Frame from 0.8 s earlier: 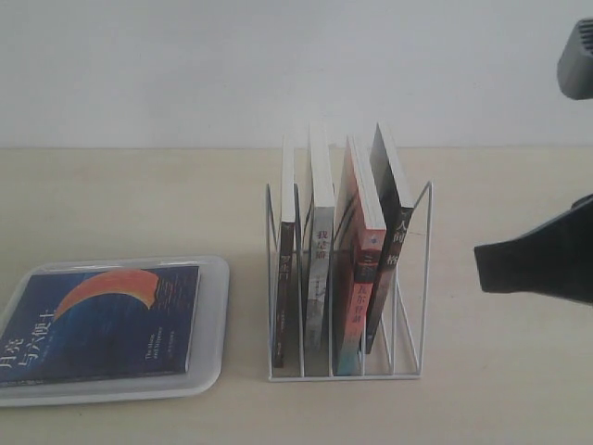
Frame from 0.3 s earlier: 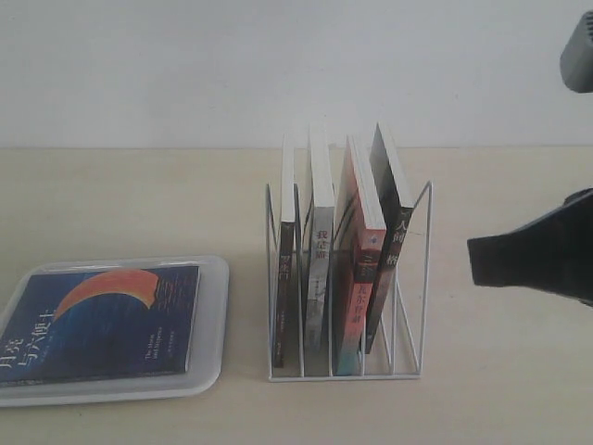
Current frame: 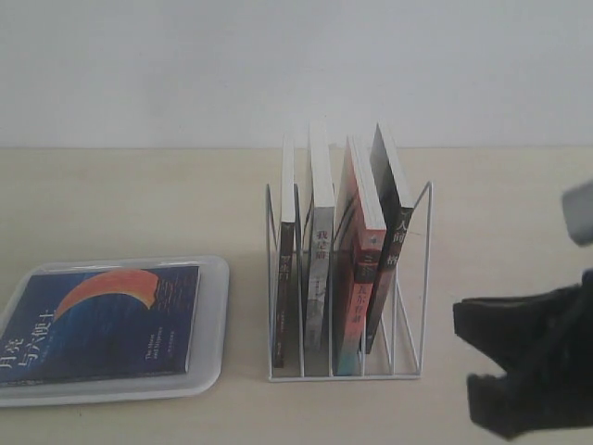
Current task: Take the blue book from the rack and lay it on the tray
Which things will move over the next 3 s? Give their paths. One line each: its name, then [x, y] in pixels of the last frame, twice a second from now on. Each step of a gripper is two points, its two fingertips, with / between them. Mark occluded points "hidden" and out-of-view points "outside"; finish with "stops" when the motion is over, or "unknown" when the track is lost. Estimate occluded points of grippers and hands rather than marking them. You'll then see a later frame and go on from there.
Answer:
robot's right gripper: [451, 311]/[452, 310] [568, 327]/[568, 327] outside outside outside outside outside

